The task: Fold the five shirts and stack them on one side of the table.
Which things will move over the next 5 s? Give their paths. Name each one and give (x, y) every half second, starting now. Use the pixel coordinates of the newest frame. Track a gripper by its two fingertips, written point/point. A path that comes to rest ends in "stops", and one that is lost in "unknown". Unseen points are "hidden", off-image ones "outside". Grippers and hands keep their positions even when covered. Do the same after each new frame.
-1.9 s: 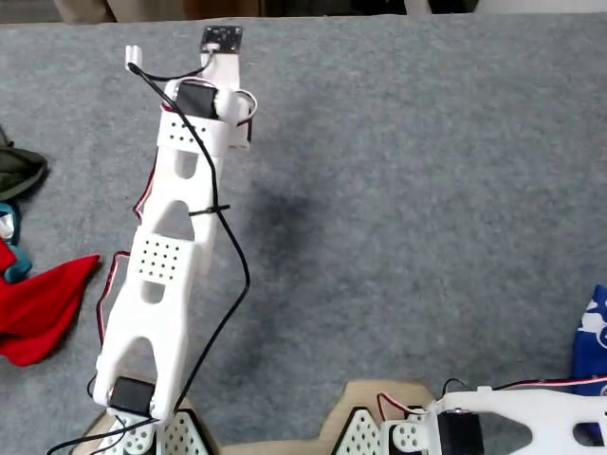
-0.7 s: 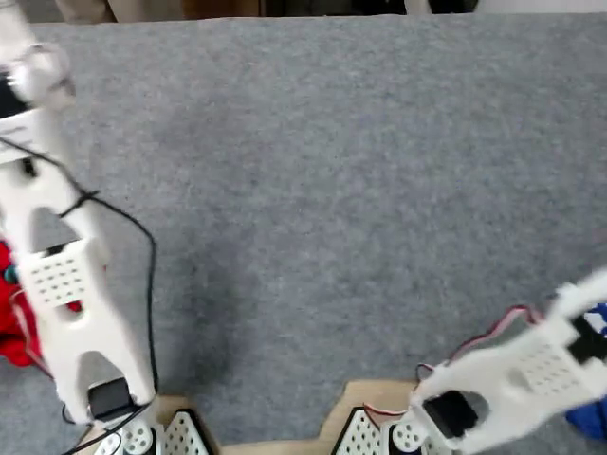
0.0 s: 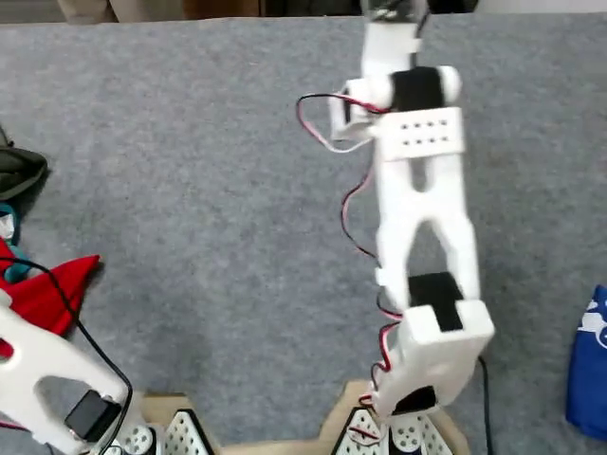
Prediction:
dark olive green shirt: (17, 171) (17, 171) (20, 148) (120, 133) (183, 140) (203, 149) (207, 145) (239, 132) (270, 119) (283, 124) (269, 153)
left gripper: outside outside (13, 117)/(4, 124) (171, 113)/(159, 116) (224, 112)/(199, 125) (156, 89)/(114, 130) (130, 143)/(114, 152) (153, 119)/(139, 128) (176, 96)/(164, 104) (164, 82)/(152, 90) (112, 73)/(95, 87)
right gripper: (379, 135)/(395, 135) (358, 146)/(373, 144) (354, 151)/(369, 149) (431, 118)/(448, 119) (392, 102)/(413, 100) (310, 130)/(337, 119) (280, 166)/(299, 153) (333, 123)/(349, 115) (386, 81)/(399, 76) (427, 54)/(457, 39) (448, 52)/(513, 11)

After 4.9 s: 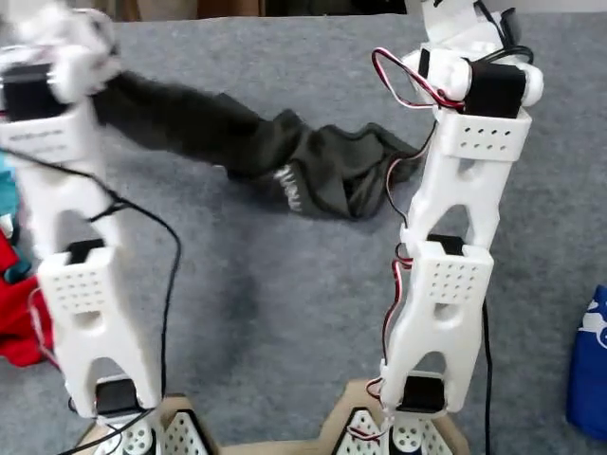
dark olive green shirt: (270, 152) (262, 158) (261, 159) (261, 159) (264, 158) (274, 156) (289, 150) (337, 133) (365, 128) (365, 136) (366, 136)
left gripper: (112, 82)/(99, 91) (112, 41)/(81, 72) (118, 25)/(82, 65) (168, 48)/(132, 104) (161, 93)/(137, 141) (156, 118)/(139, 148) (156, 133)/(142, 148) (166, 129)/(153, 143) (173, 127)/(160, 139) (171, 127)/(157, 139) (166, 126)/(153, 138)
right gripper: (448, 52)/(513, 11) (448, 52)/(513, 11) (392, 79)/(439, 33) (311, 132)/(347, 111) (288, 153)/(306, 143) (327, 142)/(340, 136) (385, 124)/(397, 122) (447, 99)/(459, 99) (474, 85)/(501, 80) (392, 102)/(432, 87) (311, 118)/(337, 105)

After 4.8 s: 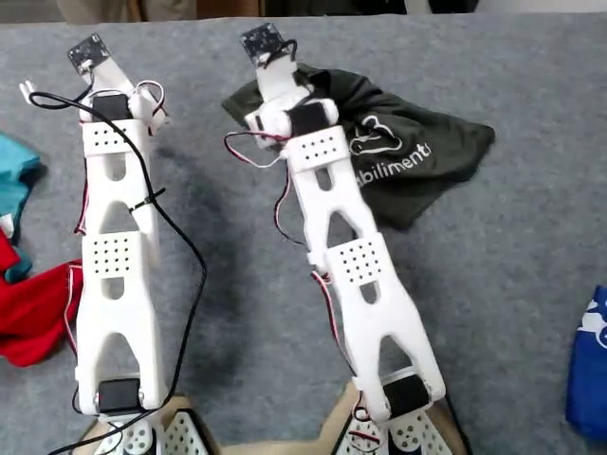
dark olive green shirt: (365, 136) (367, 136) (368, 136) (383, 138) (397, 141) (407, 142) stops
left gripper: (166, 126)/(153, 138) (166, 126)/(153, 138) (166, 126)/(153, 138) (214, 129)/(194, 146) (262, 133)/(235, 153) (255, 123)/(231, 145) (204, 107)/(189, 127) stops
right gripper: (289, 125)/(318, 110) (345, 106)/(366, 99) (400, 87)/(414, 87) (425, 92)/(445, 92) (450, 97)/(476, 97) (409, 113)/(440, 105) (333, 136)/(363, 118) (352, 140)/(380, 128) (368, 140)/(395, 133) (327, 173)/(353, 154) (349, 161)/(375, 146)

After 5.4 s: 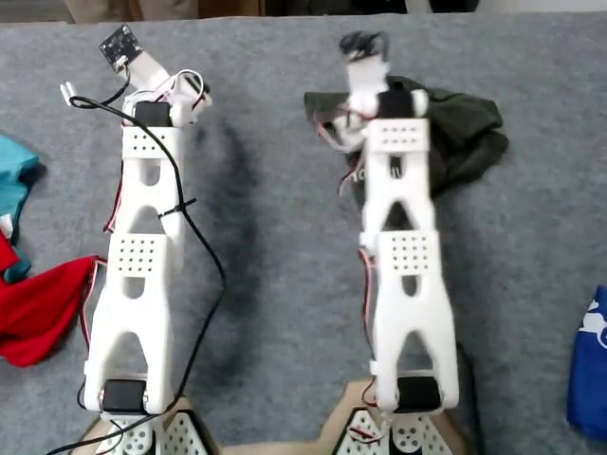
right gripper: (366, 152)/(393, 140) (357, 144)/(383, 125) (354, 146)/(376, 123) (358, 147)/(373, 122) (360, 144)/(372, 118) (360, 143)/(372, 117) (360, 138)/(371, 112) (359, 129)/(369, 102) (357, 130)/(366, 102) (351, 136)/(360, 108) (351, 133)/(361, 106)

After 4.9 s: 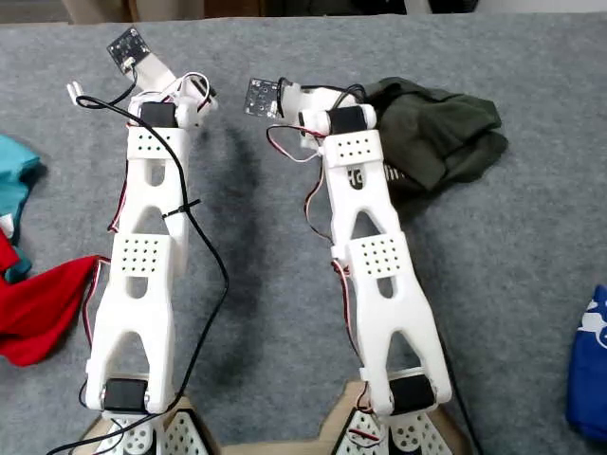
right gripper: (351, 132)/(360, 105) (354, 136)/(364, 111) (356, 138)/(365, 117) (357, 135)/(362, 122) (359, 133)/(363, 122) (368, 127)/(374, 117) (367, 140)/(379, 122) (359, 155)/(374, 134) (362, 146)/(371, 131) (363, 140)/(369, 128) (391, 99)/(397, 88)

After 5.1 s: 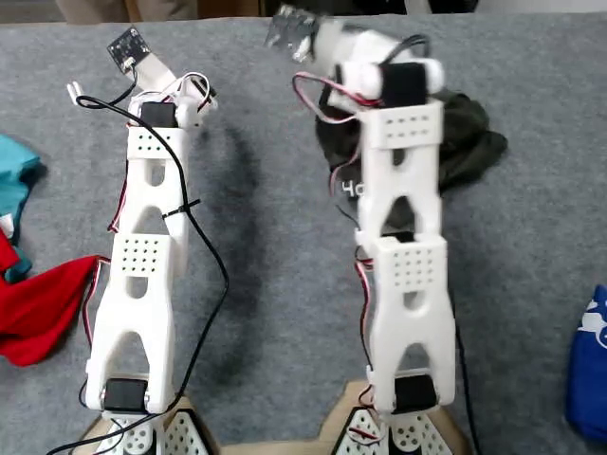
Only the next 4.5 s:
dark olive green shirt: (406, 144) (408, 121) (400, 111) (367, 112) (314, 140) (345, 152) (375, 164) (381, 166) stops
left gripper: (213, 105)/(196, 129) (227, 106)/(209, 132) (241, 119)/(214, 135) (224, 118)/(194, 130) (223, 111)/(194, 126) (264, 119)/(236, 132) (305, 126)/(278, 137) (312, 135)/(288, 143) (311, 144)/(291, 149) (309, 153)/(294, 155)
right gripper: (398, 89)/(404, 78) (433, 36)/(441, 26) (429, 36)/(436, 25) (397, 45)/(405, 35) outside outside (489, 147)/(502, 149) stops

